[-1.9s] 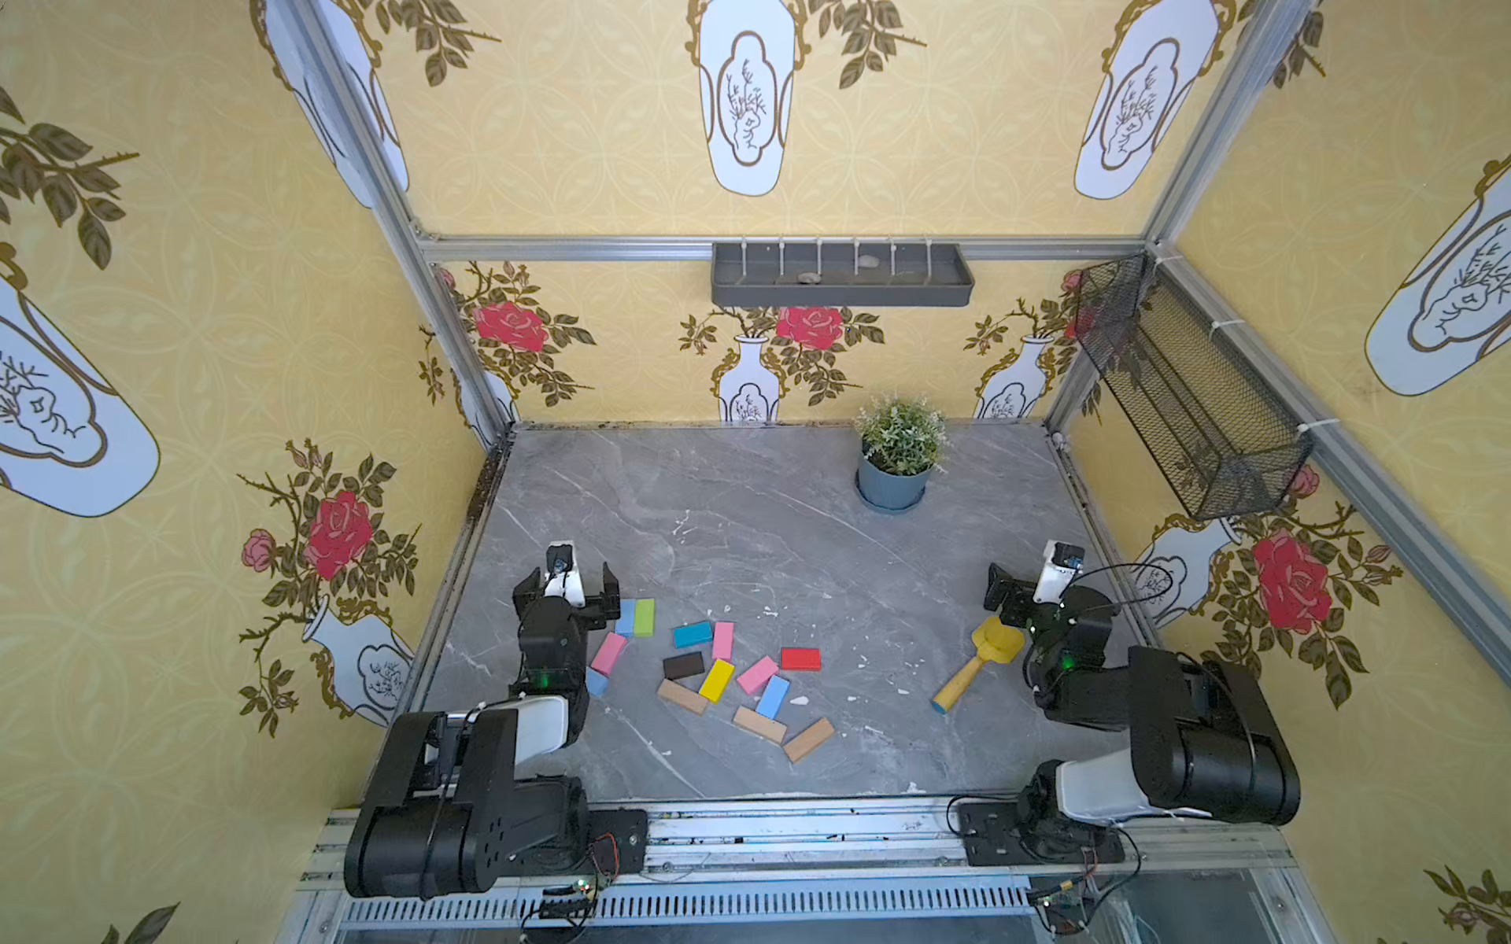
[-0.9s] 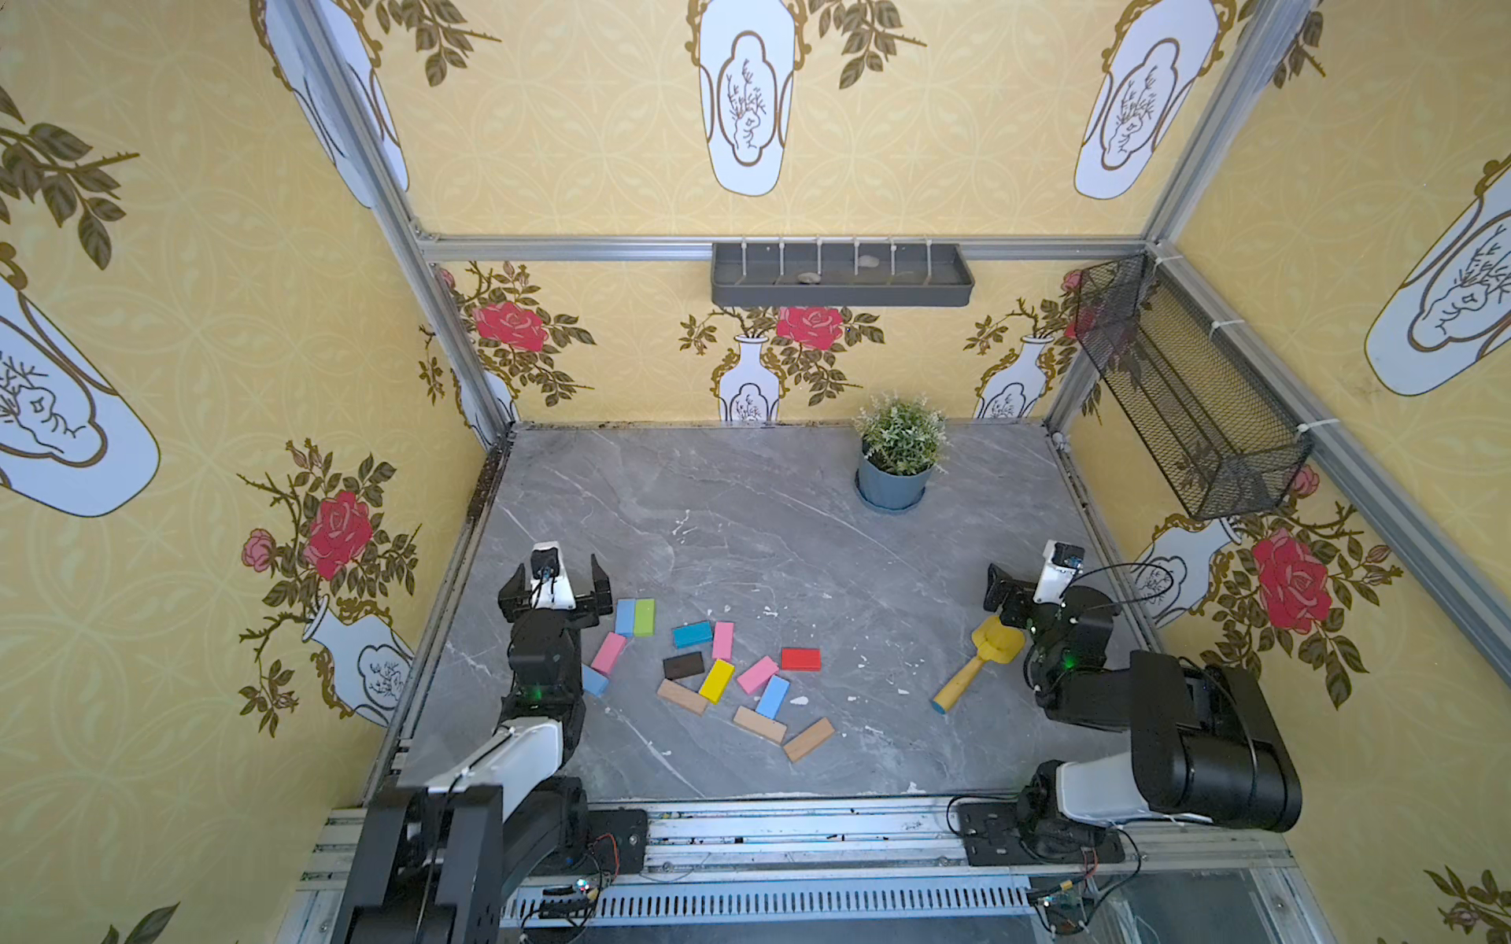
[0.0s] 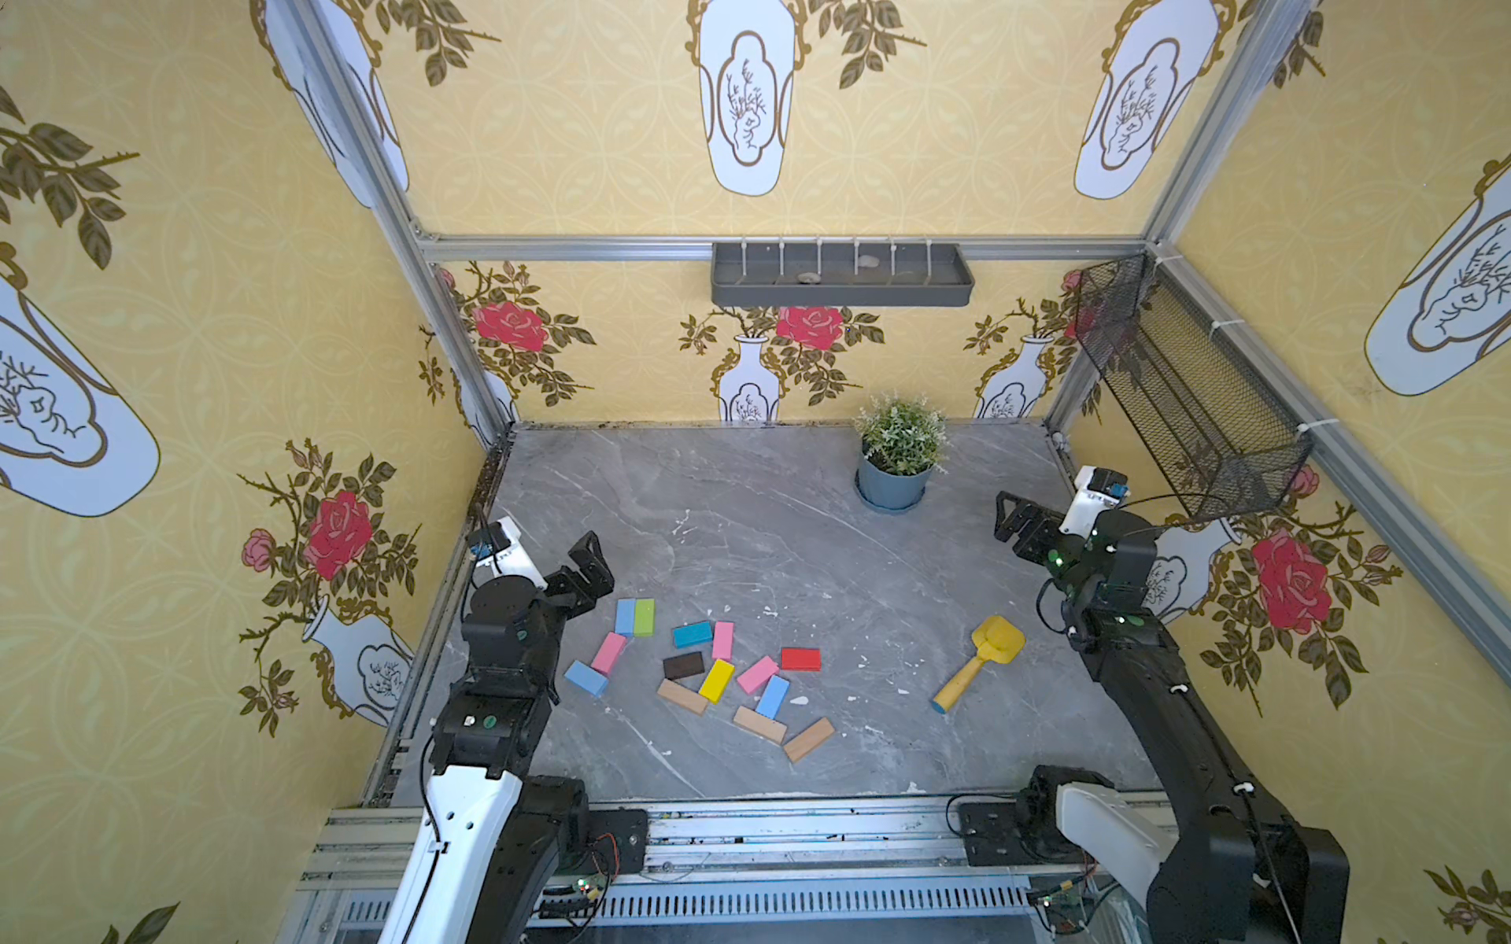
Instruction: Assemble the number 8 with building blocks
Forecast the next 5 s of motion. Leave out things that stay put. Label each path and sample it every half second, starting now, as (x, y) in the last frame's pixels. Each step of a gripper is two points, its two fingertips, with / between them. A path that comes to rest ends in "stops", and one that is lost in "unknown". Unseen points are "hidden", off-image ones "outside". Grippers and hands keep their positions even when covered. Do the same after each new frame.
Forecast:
left gripper: (519, 540)/(593, 531) (628, 569)/(654, 573) (679, 598)/(693, 621) (692, 609)/(701, 637) (693, 614)/(700, 645) (690, 618)/(695, 646) (689, 622)/(694, 645) (691, 612)/(696, 633) (715, 563)/(718, 584) (749, 532)/(751, 554) (806, 529)/(806, 550)
right gripper: (999, 493)/(1055, 505) (918, 512)/(968, 510) (916, 520)/(962, 518) (915, 525)/(959, 522) (913, 529)/(955, 524) (910, 533)/(952, 526) (907, 535)/(950, 528) (905, 538)/(947, 529) (903, 538)/(947, 530) (905, 537)/(949, 530) (919, 530)/(961, 525)

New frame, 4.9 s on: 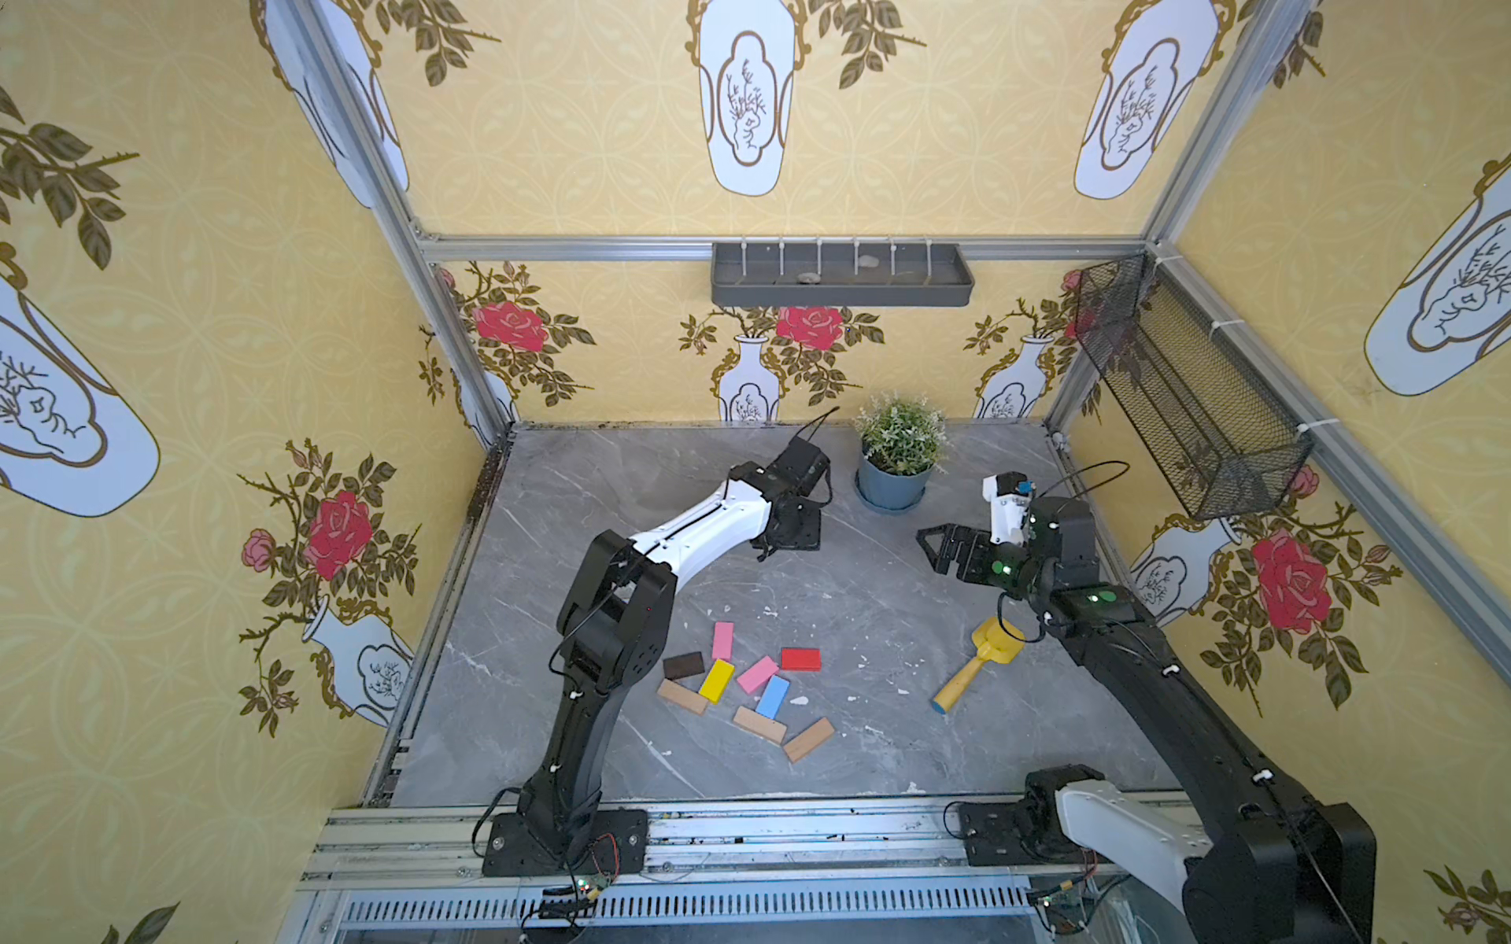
left gripper: (800, 529)/(800, 550) (841, 530)/(841, 552) (853, 533)/(853, 555) (850, 537)/(850, 558) (848, 540)/(848, 562) (851, 533)/(851, 562) (835, 524)/(835, 557) (793, 531)/(795, 566) (722, 546)/(729, 586) (695, 556)/(698, 600) (683, 570)/(684, 615)
right gripper: (916, 531)/(959, 526) (935, 524)/(974, 519) (941, 525)/(979, 519) (941, 529)/(978, 523) (940, 533)/(977, 526) (940, 535)/(977, 528) (935, 539)/(973, 530) (919, 551)/(955, 534) (818, 595)/(847, 570) (784, 643)/(813, 625) (785, 660)/(807, 640)

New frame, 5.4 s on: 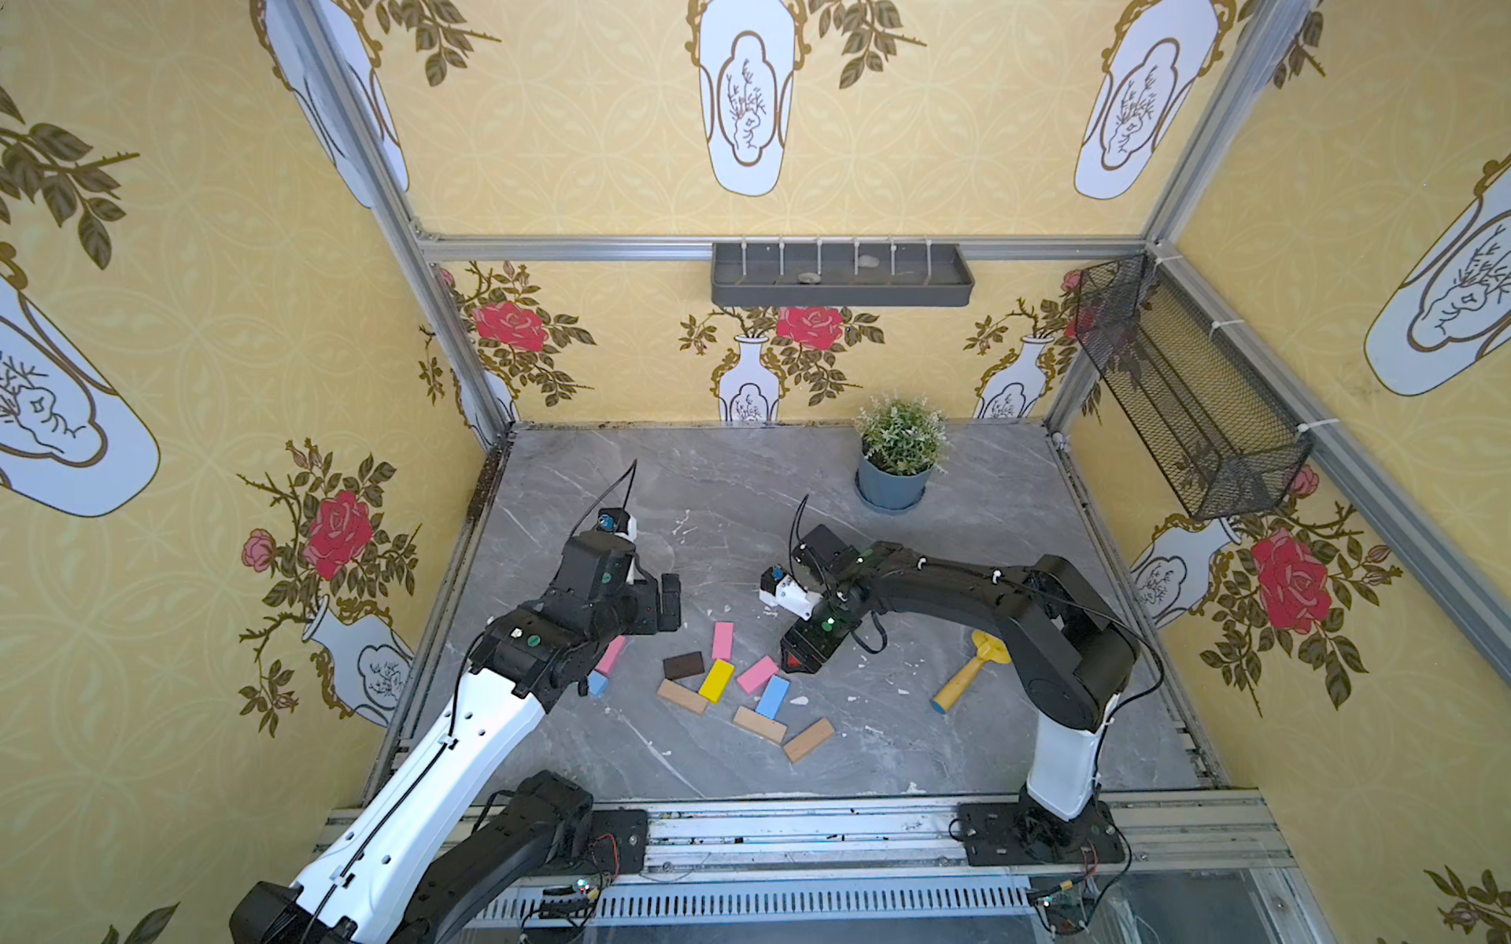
red block: (800, 658) (798, 658) (806, 650) (826, 637) (833, 625) stops
right gripper: (789, 670)/(805, 647) (786, 668)/(803, 649) (796, 660)/(813, 641) (818, 643)/(836, 629) (824, 628)/(845, 619) (817, 616)/(841, 611) (825, 606)/(855, 603) (819, 604)/(855, 602) (821, 615)/(857, 613) stops

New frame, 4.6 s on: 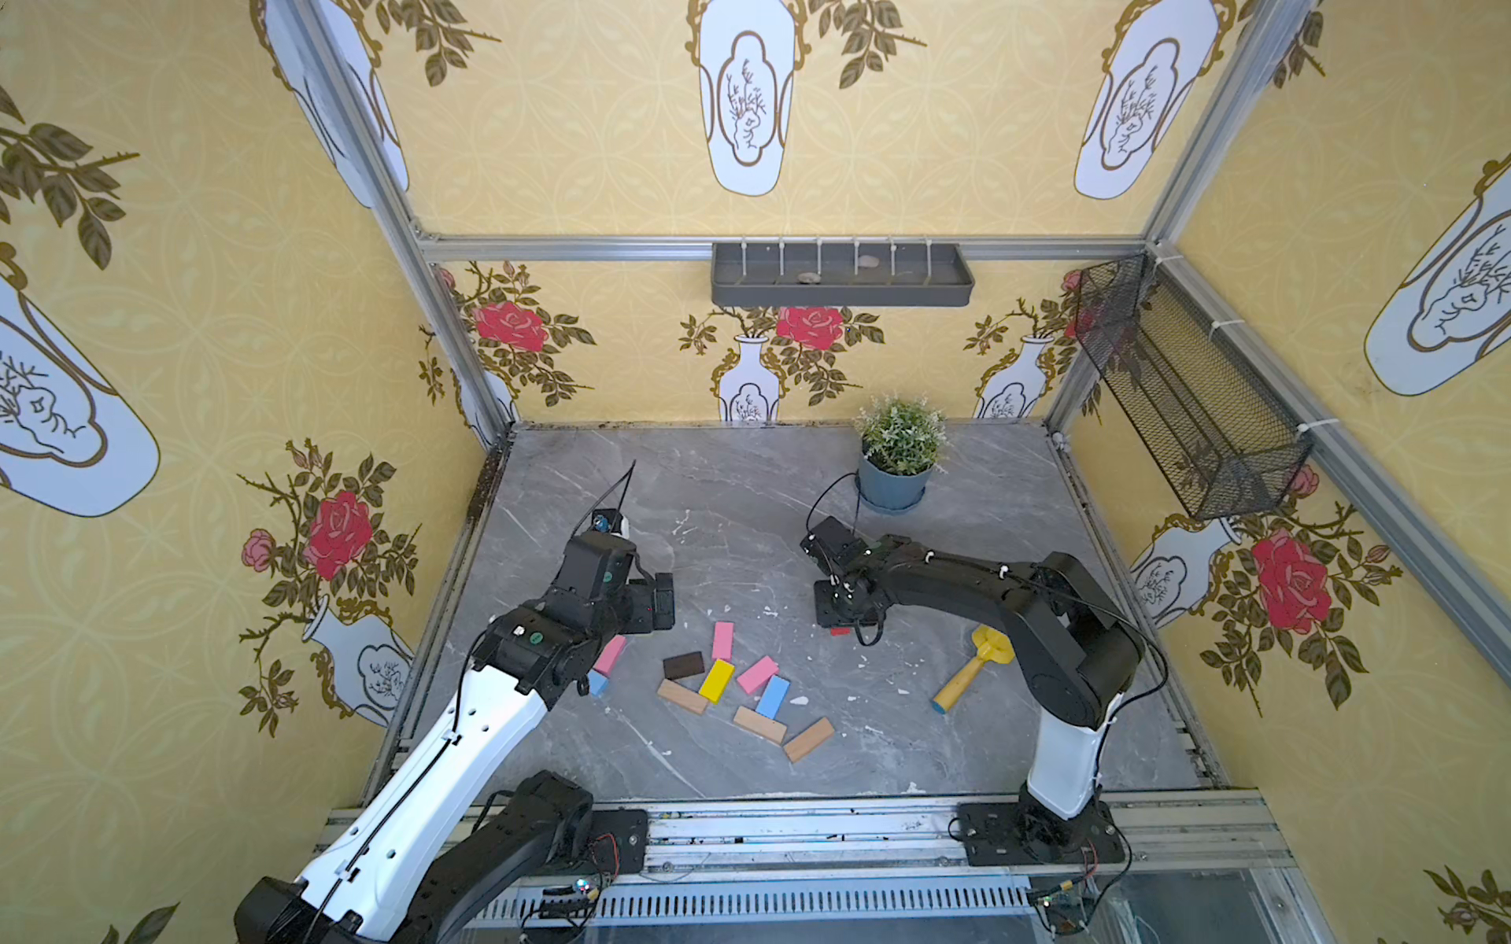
red block: (838, 618) (836, 616) (835, 597) (828, 581) stops
right gripper: (822, 621)/(852, 618) (824, 618)/(848, 614) (823, 600)/(847, 595) (816, 584)/(840, 579) (815, 581)/(838, 576) (815, 581)/(838, 576) (815, 581)/(838, 576) (816, 581)/(840, 576) (817, 581)/(842, 576) (818, 582)/(847, 578) (827, 577)/(861, 574)

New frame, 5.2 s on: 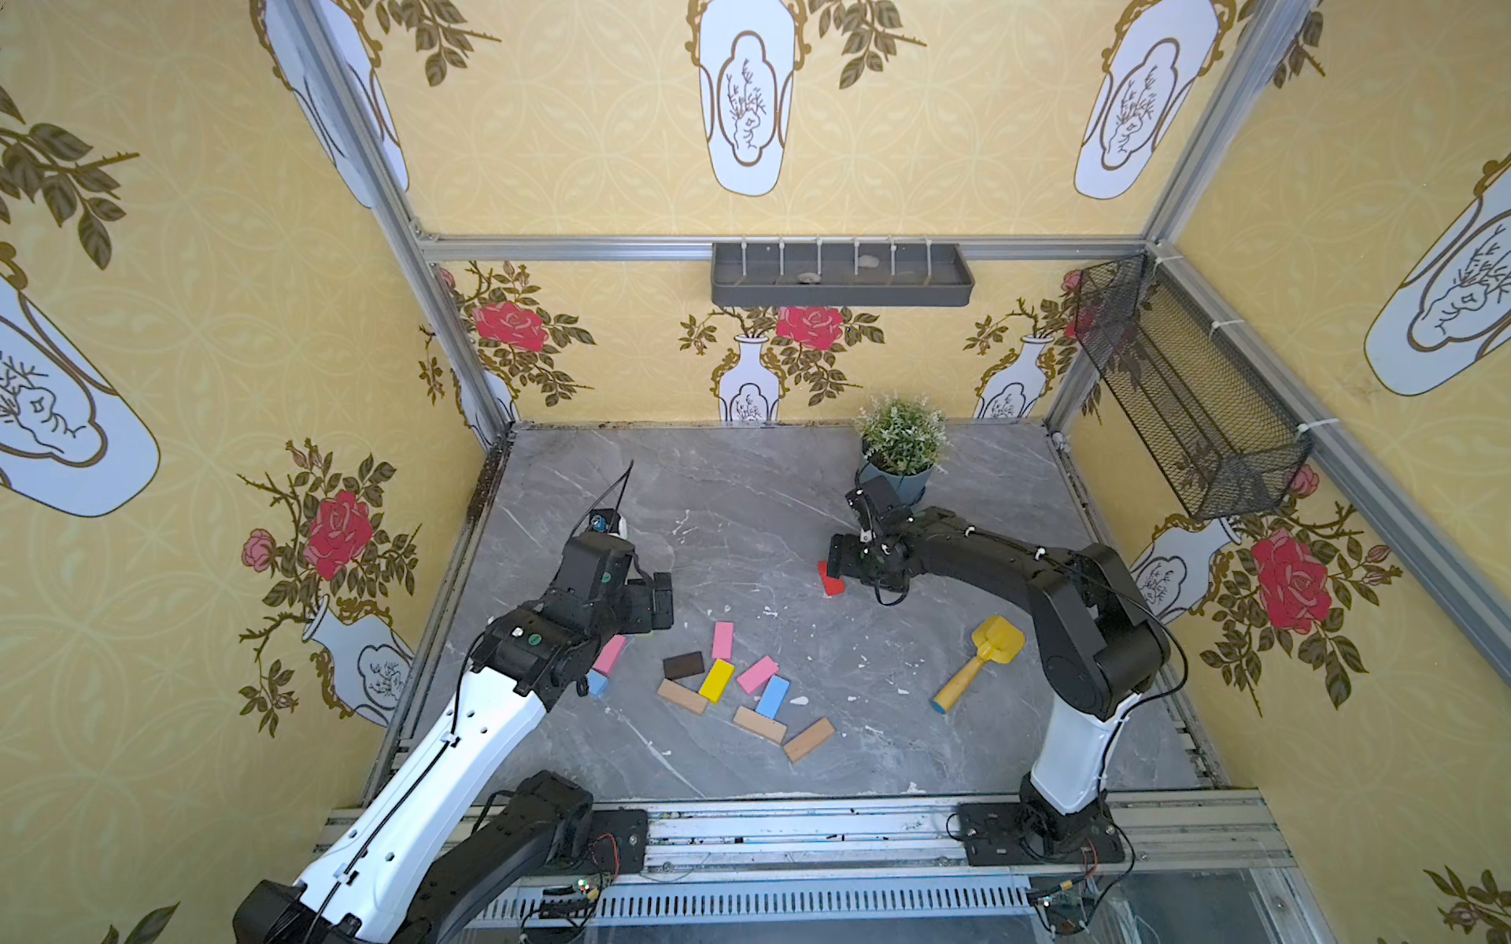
right gripper: (831, 573)/(864, 571) (822, 566)/(852, 566) (819, 560)/(849, 561) (817, 555)/(845, 557) (815, 559)/(844, 561) (803, 571)/(838, 573) (801, 570)/(837, 570) (786, 573)/(822, 574) (735, 607)/(774, 605) (699, 638)/(739, 633) (703, 644)/(738, 640)

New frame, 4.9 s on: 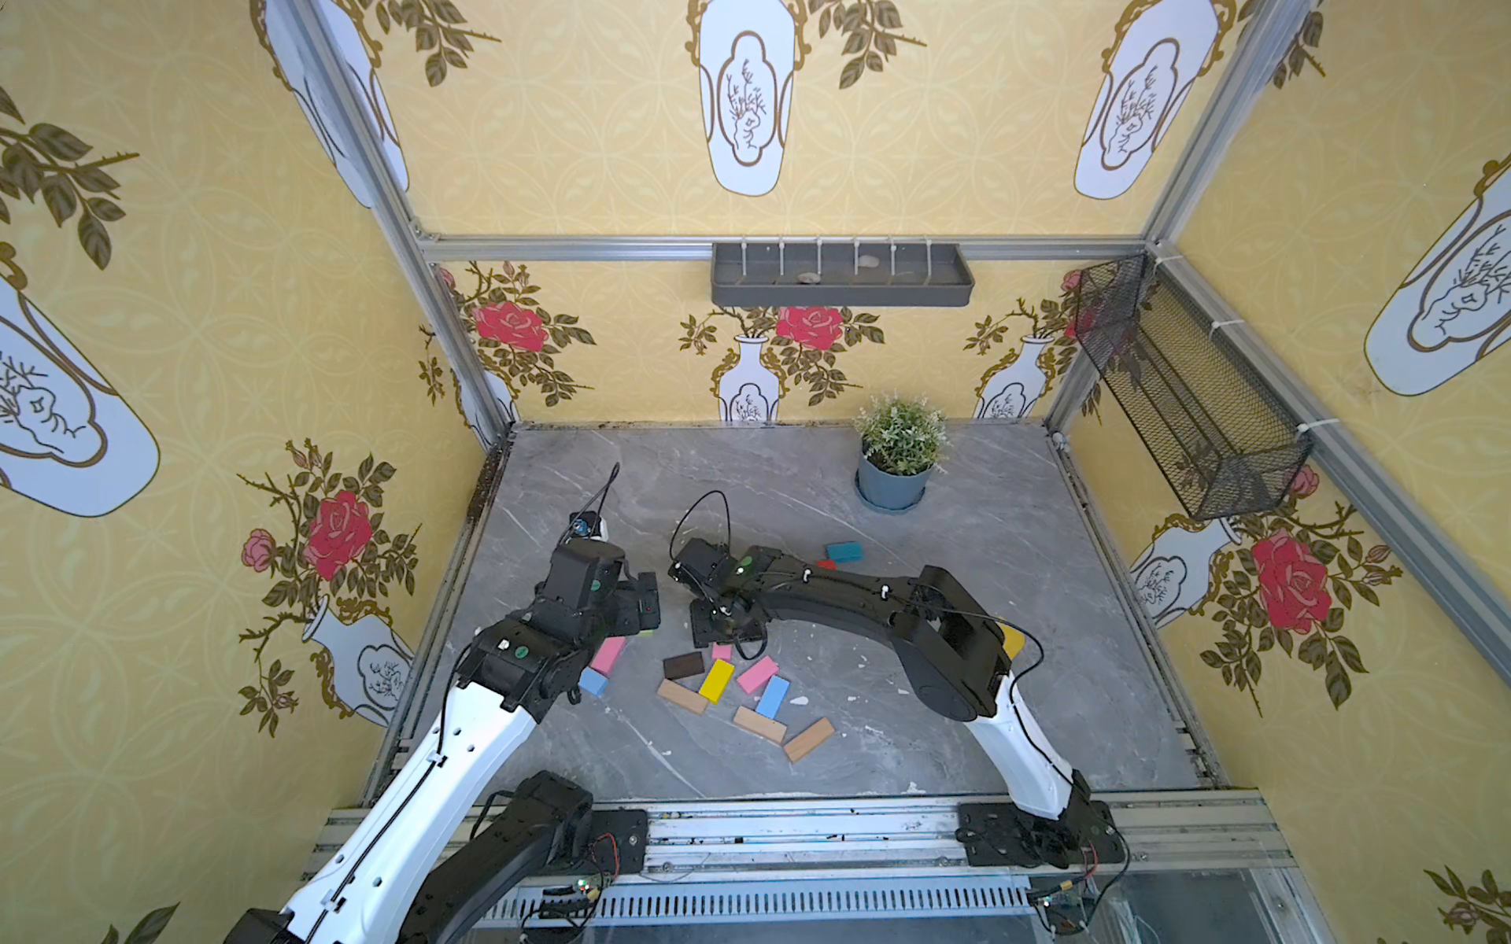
pink block: (722, 640) (722, 640) (735, 632) (782, 613) (854, 587) (865, 584) (869, 581) (866, 577) (866, 576) (866, 576) hidden
right gripper: (701, 644)/(739, 640) (711, 642)/(734, 640) (723, 634)/(747, 630) (770, 615)/(794, 611) (843, 589)/(866, 584) (853, 585)/(877, 581) (857, 581)/(881, 576) (855, 577)/(878, 573) (854, 576)/(879, 571) (844, 577)/(875, 572) (812, 583)/(845, 573)

